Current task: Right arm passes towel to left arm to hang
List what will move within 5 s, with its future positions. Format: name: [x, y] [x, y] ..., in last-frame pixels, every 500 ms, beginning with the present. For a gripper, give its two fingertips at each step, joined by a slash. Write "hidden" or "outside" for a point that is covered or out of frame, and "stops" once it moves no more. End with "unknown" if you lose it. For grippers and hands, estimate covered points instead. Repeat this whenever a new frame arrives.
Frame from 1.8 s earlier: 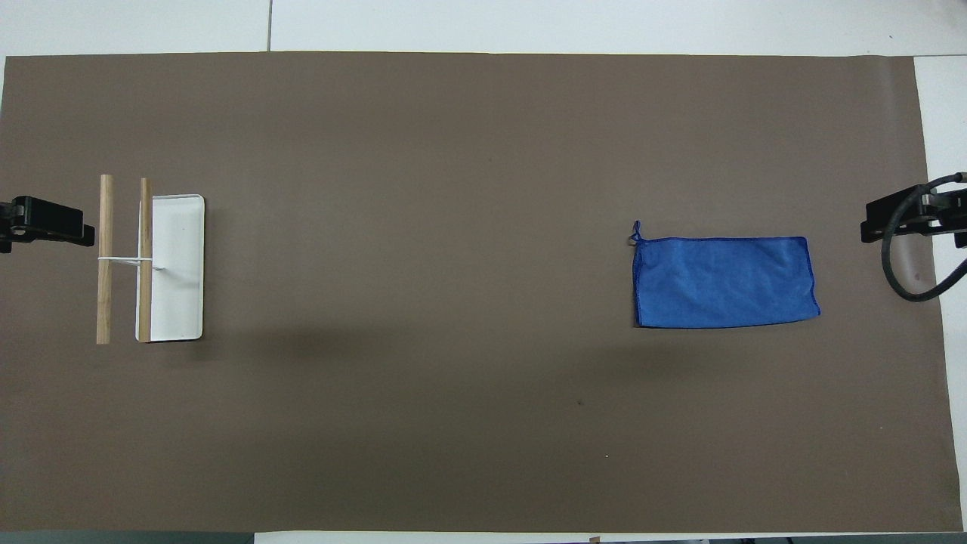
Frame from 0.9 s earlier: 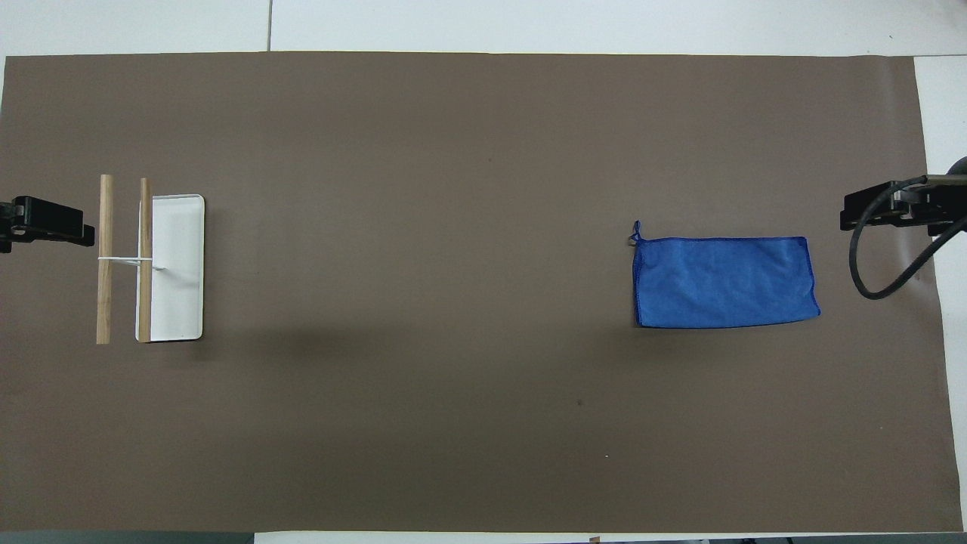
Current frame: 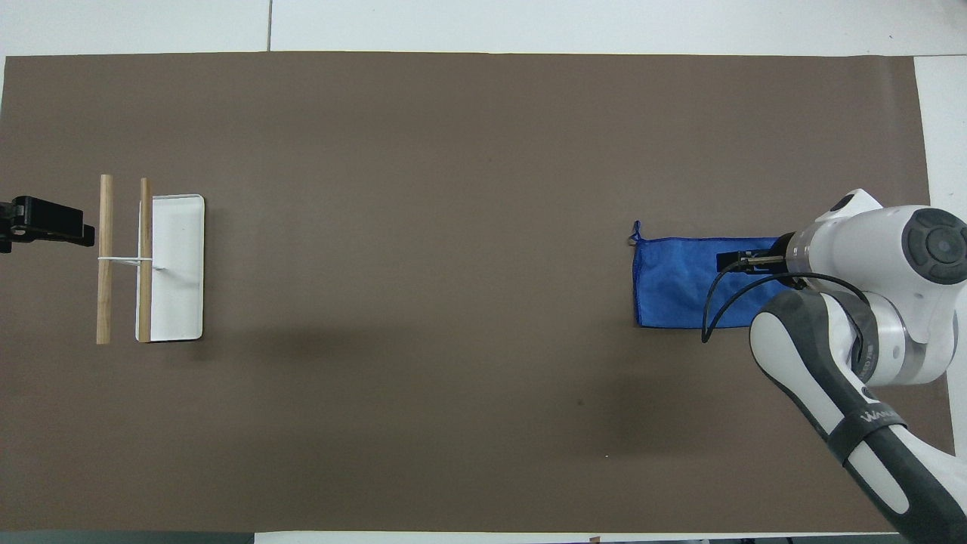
blue towel: [725, 281] [725, 281] [725, 281] [720, 281] [720, 258] [656, 217] [502, 191] [422, 204] [352, 215] stops
robot's left gripper: [85, 235]/[7, 243] [85, 235]/[7, 243] [85, 235]/[7, 243] [85, 235]/[7, 243] [86, 235]/[8, 243] [97, 230]/[19, 240] [194, 220]/[128, 250] [294, 212]/[258, 274] [290, 188]/[286, 260] [326, 207]/[325, 261] [324, 225]/[324, 227]
robot's right gripper: [778, 264]/[723, 264] [775, 278]/[724, 277] [770, 278]/[723, 277] [742, 277]/[733, 276] [748, 244]/[740, 243] [673, 195]/[665, 192] [507, 165]/[502, 156] [401, 176]/[397, 165] [382, 189]/[378, 179] stops

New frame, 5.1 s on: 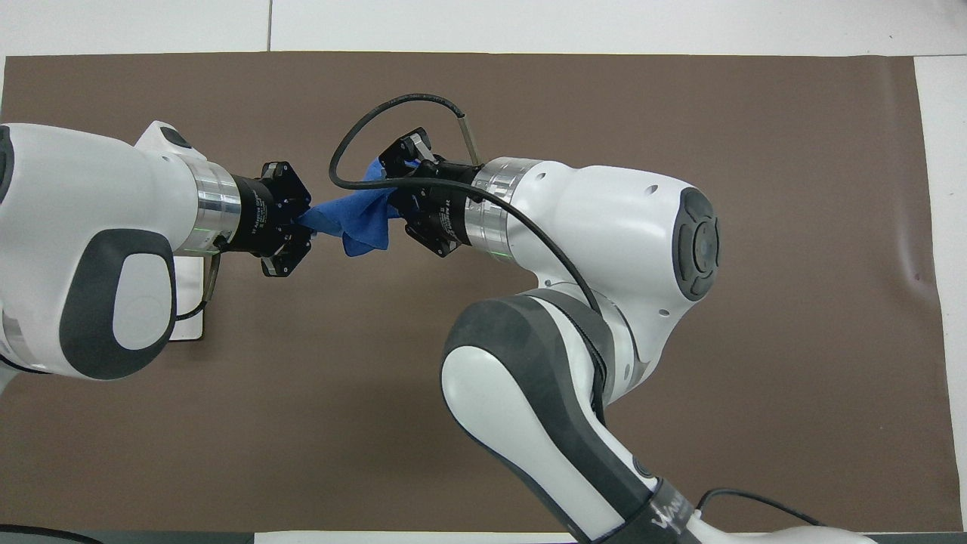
blue towel: [351, 215] [329, 236] [307, 228] [206, 222] [146, 216] [112, 211] [118, 213] [129, 220] [131, 229] [144, 234] [145, 233]
robot's left gripper: [322, 222]/[322, 224] [313, 212]/[313, 214] [251, 201]/[251, 202] [157, 192]/[156, 193] [73, 182]/[73, 183] outside [15, 208]/[15, 209] [52, 256]/[51, 257] [62, 277]/[61, 278] [75, 278]/[64, 288] [88, 241]/[39, 286]
robot's right gripper: [383, 190]/[379, 179] [432, 198]/[409, 155] [601, 189]/[551, 159] [767, 209]/[703, 193] [917, 232]/[834, 216] [925, 234]/[840, 219] stops

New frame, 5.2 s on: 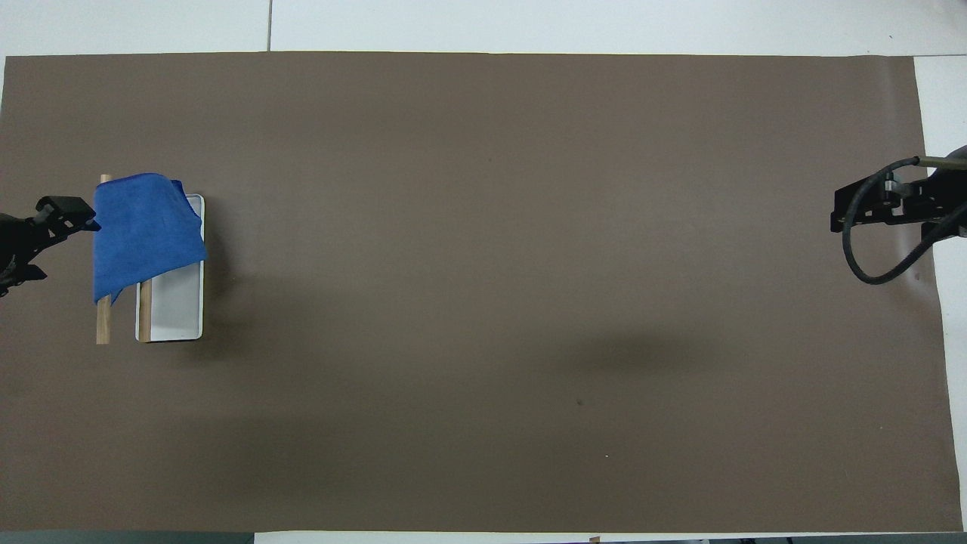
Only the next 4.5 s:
robot's left gripper: [88, 226]/[37, 271] [150, 206]/[86, 234] [167, 216]/[93, 231] [110, 225]/[33, 233] [95, 231]/[18, 237] [98, 231]/[21, 236] [97, 225]/[20, 227] [93, 222]/[16, 219] stops

